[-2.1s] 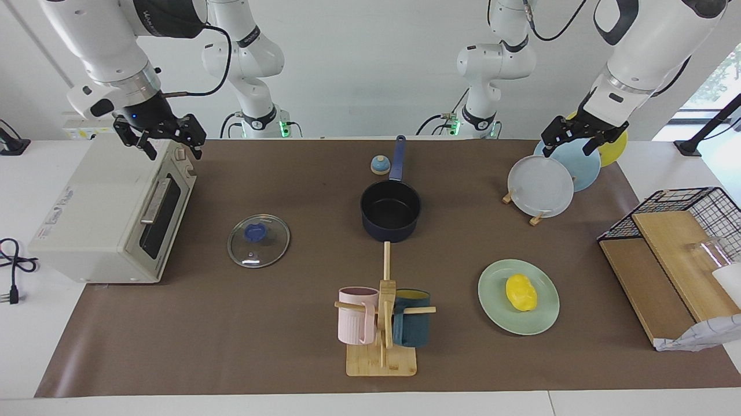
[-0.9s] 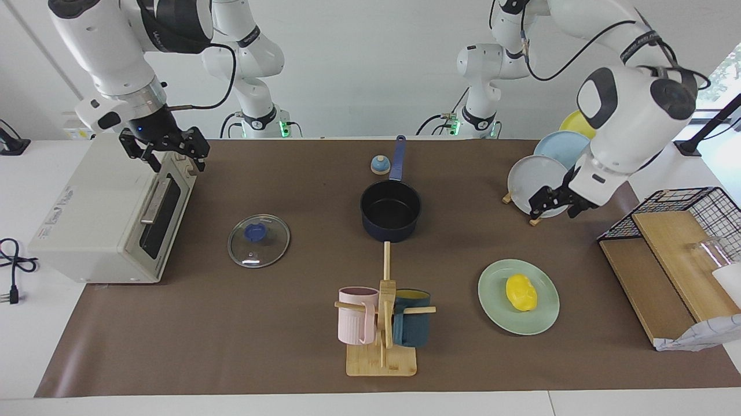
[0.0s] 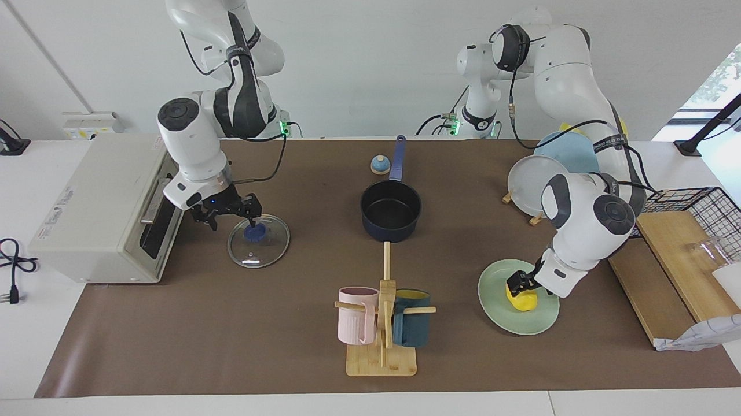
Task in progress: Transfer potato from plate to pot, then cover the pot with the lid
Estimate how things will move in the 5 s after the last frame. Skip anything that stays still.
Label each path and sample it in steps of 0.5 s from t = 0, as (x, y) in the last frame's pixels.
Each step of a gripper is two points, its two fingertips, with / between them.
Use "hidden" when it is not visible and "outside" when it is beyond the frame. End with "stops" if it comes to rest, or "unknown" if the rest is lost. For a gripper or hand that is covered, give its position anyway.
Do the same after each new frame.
yellow potato: (521, 292) (522, 293) (527, 294) (490, 245) (428, 204) (398, 206) (396, 212) (393, 213) stops
glass lid with blue knob: (258, 240) (258, 240) (258, 240) (258, 240) (258, 238) (267, 229) (296, 215) (310, 210) (312, 210) (348, 201) (385, 199)
robot's left gripper: (515, 294)/(548, 292) (511, 297)/(544, 295) (516, 298)/(538, 296) (501, 246)/(524, 241) (400, 208)/(422, 204) (385, 210)/(405, 208) (386, 219)/(405, 216) (379, 215)/(400, 213) (378, 213)/(408, 209) (438, 198)/(472, 193) (542, 157)/(580, 156)
robot's right gripper: (218, 229)/(254, 226) (238, 239)/(270, 235) (240, 242)/(272, 237) (241, 239)/(272, 234) (247, 239)/(267, 236) (251, 231)/(269, 227) (291, 215)/(307, 211) (302, 211)/(318, 207) (304, 212)/(320, 208) (335, 204)/(351, 201) (391, 201)/(406, 199)

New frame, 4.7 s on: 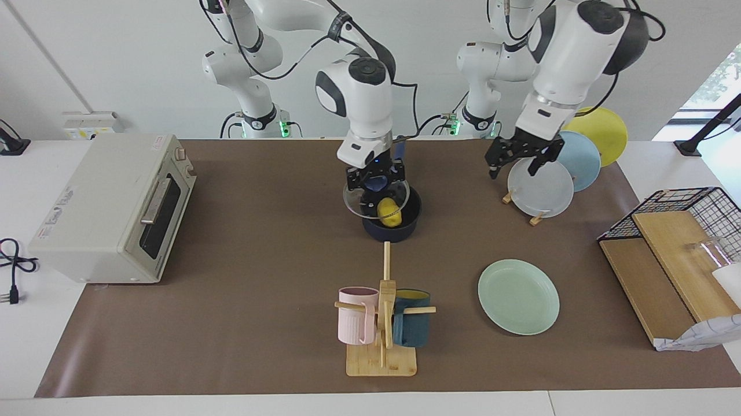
glass lid with blue knob: (376, 194) (393, 204) stops
robot's left gripper: (498, 176)/(534, 173) (551, 146)/(589, 145) (546, 146)/(584, 145) (547, 149)/(585, 149) (544, 140)/(581, 140) (543, 140)/(581, 140) (544, 141)/(582, 140) (550, 144)/(589, 143) stops
robot's right gripper: (371, 195)/(386, 193) (387, 207)/(402, 205) (384, 205)/(399, 204) (384, 205)/(398, 204) (383, 205)/(397, 204) (385, 205)/(399, 204) (384, 205)/(399, 204) (384, 205)/(400, 204) (383, 205)/(406, 202) (374, 202)/(406, 199) (317, 182)/(356, 180)

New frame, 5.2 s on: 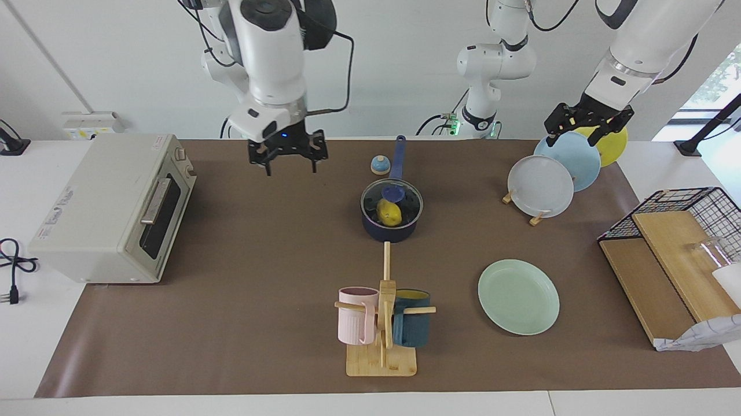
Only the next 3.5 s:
robot's right gripper: (272, 173)/(313, 170) (225, 140)/(267, 141) (192, 154)/(233, 153) (192, 157)/(234, 155) (191, 158)/(233, 156) (189, 158)/(231, 156) (185, 158)/(227, 157) (164, 156)/(206, 157)

